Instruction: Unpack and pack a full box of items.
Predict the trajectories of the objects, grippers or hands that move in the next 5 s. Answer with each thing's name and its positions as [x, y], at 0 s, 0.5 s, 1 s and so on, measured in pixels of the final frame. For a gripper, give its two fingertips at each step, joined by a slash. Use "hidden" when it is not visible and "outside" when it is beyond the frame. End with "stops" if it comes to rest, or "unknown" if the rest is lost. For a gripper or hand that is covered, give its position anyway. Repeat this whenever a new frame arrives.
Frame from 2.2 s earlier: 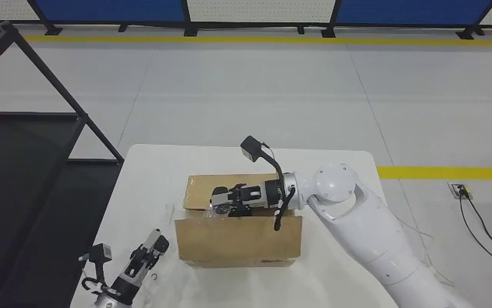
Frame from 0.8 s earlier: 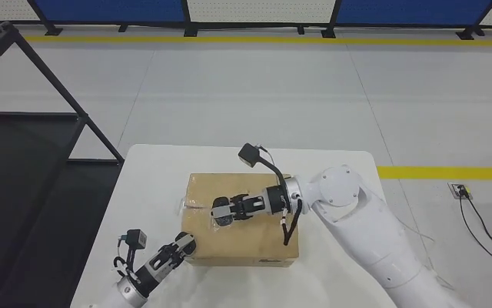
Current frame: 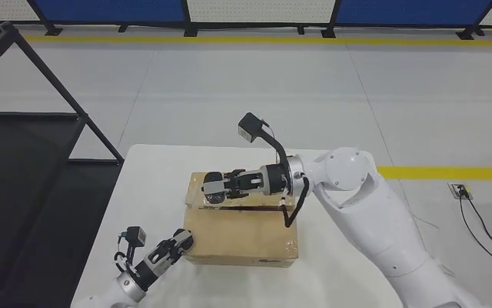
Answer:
clear tape strip: [198, 199] [188, 175] [188, 174] [169, 180] [154, 185] [157, 192] [169, 197] [172, 199] [173, 201] [180, 199] [188, 197]
robot's left gripper: [191, 230]/[191, 230] [180, 231]/[180, 231] [142, 228]/[142, 228] [133, 227]/[133, 227] [131, 229]/[131, 229] [136, 234]/[121, 225] [142, 243]/[112, 225] [144, 243]/[115, 224] [144, 243]/[115, 224] [144, 239]/[113, 222] [153, 236]/[125, 218]
robot's right gripper: [202, 187]/[202, 187] [186, 159]/[187, 159] [188, 158]/[188, 159] [162, 167]/[162, 168] [146, 169]/[147, 169] [155, 176]/[155, 176] [165, 181]/[165, 181] [173, 184]/[173, 184] [169, 186]/[169, 186] [170, 180]/[171, 181] [184, 177]/[185, 177]

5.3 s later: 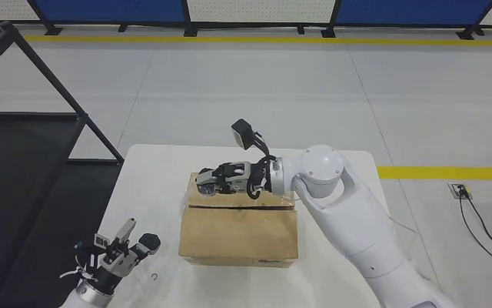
clear tape strip: [192, 196] [198, 198] [203, 199] [209, 201] [213, 202] [217, 203] [219, 205] [219, 205] [217, 205] [212, 205] [211, 204]
robot's left gripper: [156, 236]/[130, 218] [162, 236]/[138, 217] [165, 235]/[144, 216] [166, 236]/[145, 216] [165, 233]/[144, 214] [163, 223]/[142, 207] [175, 212]/[157, 191] [176, 210]/[156, 188] [178, 206]/[158, 184] [177, 206]/[155, 184] [168, 207]/[141, 187]
robot's right gripper: [195, 178]/[196, 178] [206, 181]/[206, 181] [217, 183]/[217, 184] [226, 186]/[226, 186] [232, 191]/[232, 191] [241, 192]/[242, 193] [244, 196]/[244, 197] [247, 196]/[247, 196] [242, 200]/[243, 200] [234, 198]/[234, 199] [227, 192]/[227, 192]

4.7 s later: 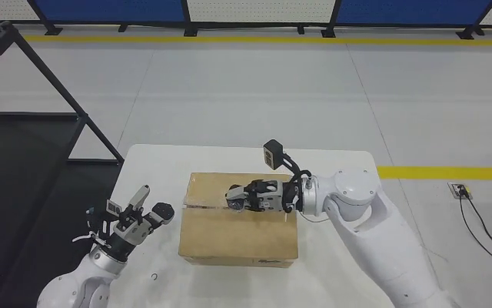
clear tape strip: [210, 204] [212, 204] [215, 206] [218, 204] [218, 206] [218, 206] [219, 206] [221, 207] [222, 208] [225, 209] [227, 209]
robot's left gripper: [170, 206]/[144, 185] [169, 208]/[143, 187] [171, 206]/[144, 186] [182, 203]/[160, 182] [183, 199]/[162, 177] [183, 199]/[163, 177] [183, 199]/[163, 176] [192, 199]/[179, 174] stops
robot's right gripper: [225, 193]/[226, 193] [230, 191]/[231, 191] [238, 195]/[238, 195] [244, 192]/[244, 192] [244, 195]/[244, 195] [244, 196]/[244, 196] [245, 196]/[246, 196] [247, 200]/[247, 200] [248, 203]/[248, 203] [255, 203]/[255, 203] [255, 195]/[260, 207]

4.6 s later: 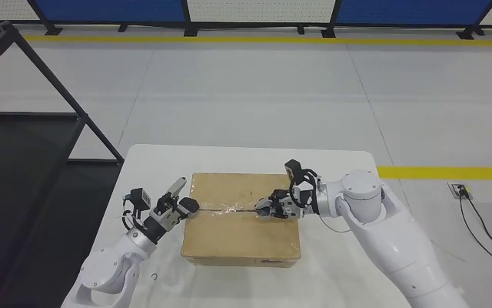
brown cardboard box: [241, 221] [243, 221] [245, 221] [249, 221] [249, 221] [249, 221] [249, 221] [246, 216] [248, 216] [250, 213] [252, 216]
clear tape strip: [226, 209] [228, 209] [230, 211] [235, 216] [232, 215] [228, 212] [219, 207] [204, 203] [197, 206] [194, 211] [195, 215]
robot's left gripper: [194, 202]/[182, 176] [194, 202]/[182, 176] [196, 203]/[184, 177] [197, 204]/[185, 178] [197, 205]/[186, 179] [195, 205]/[183, 179] [179, 204]/[159, 180] [171, 210]/[147, 186] [175, 214]/[151, 189] [187, 223]/[168, 197] [194, 226]/[177, 200]
robot's right gripper: [255, 204]/[255, 204] [256, 195]/[261, 207] [255, 193]/[263, 212] [253, 188]/[271, 217] [251, 191]/[270, 214] [247, 198]/[256, 205] [237, 190]/[237, 190] [213, 180]/[213, 181] [203, 185]/[203, 185] [197, 192]/[197, 192] [191, 196]/[191, 196]

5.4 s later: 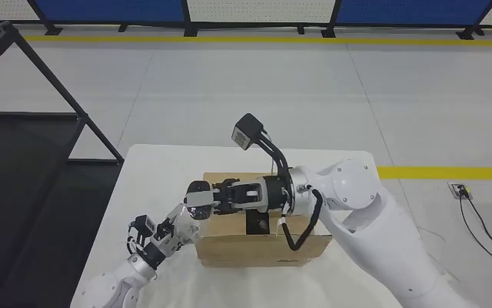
clear tape strip: [188, 221] [185, 216] [187, 209] [190, 202] [192, 196] [194, 189] [196, 182] [201, 186] [206, 186] [212, 186] [219, 188]
robot's left gripper: [196, 228]/[181, 202] [197, 229]/[182, 203] [199, 231]/[184, 205] [197, 228]/[180, 202] [172, 217]/[140, 196] [166, 214]/[128, 200] [161, 202]/[115, 194] [159, 194]/[112, 191] [161, 194]/[114, 191] [163, 194]/[116, 190] [170, 193]/[123, 189]
robot's right gripper: [185, 198]/[185, 198] [178, 193]/[178, 193] [164, 204]/[164, 204] [157, 205]/[157, 205] [187, 169]/[187, 169] [197, 167]/[197, 167] [202, 159]/[202, 159] [208, 161]/[207, 161] [214, 161]/[214, 162] [222, 162]/[222, 162] [233, 167]/[233, 167]

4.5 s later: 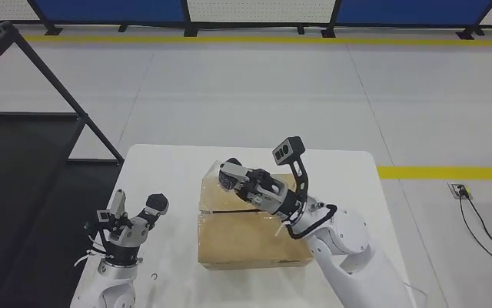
clear tape strip: [212, 186] [219, 188] [226, 190] [232, 194] [237, 198] [243, 201] [248, 202] [254, 205] [257, 208] [263, 206] [271, 201]
robot's left gripper: [163, 194]/[116, 190] [170, 193]/[123, 189] [202, 205]/[168, 198] [210, 201]/[182, 190] [214, 201]/[189, 188] [212, 203]/[189, 189] [214, 204]/[190, 189] [215, 205]/[192, 190] [216, 205]/[193, 190] [215, 205]/[193, 190] [213, 203]/[190, 188]
robot's right gripper: [222, 162]/[222, 162] [233, 167]/[233, 167] [239, 168]/[239, 168] [252, 170]/[252, 171] [261, 176]/[261, 176] [267, 178]/[266, 178] [277, 182]/[277, 182] [291, 183]/[290, 183] [294, 193]/[294, 194] [305, 190]/[305, 191] [307, 188]/[307, 189]

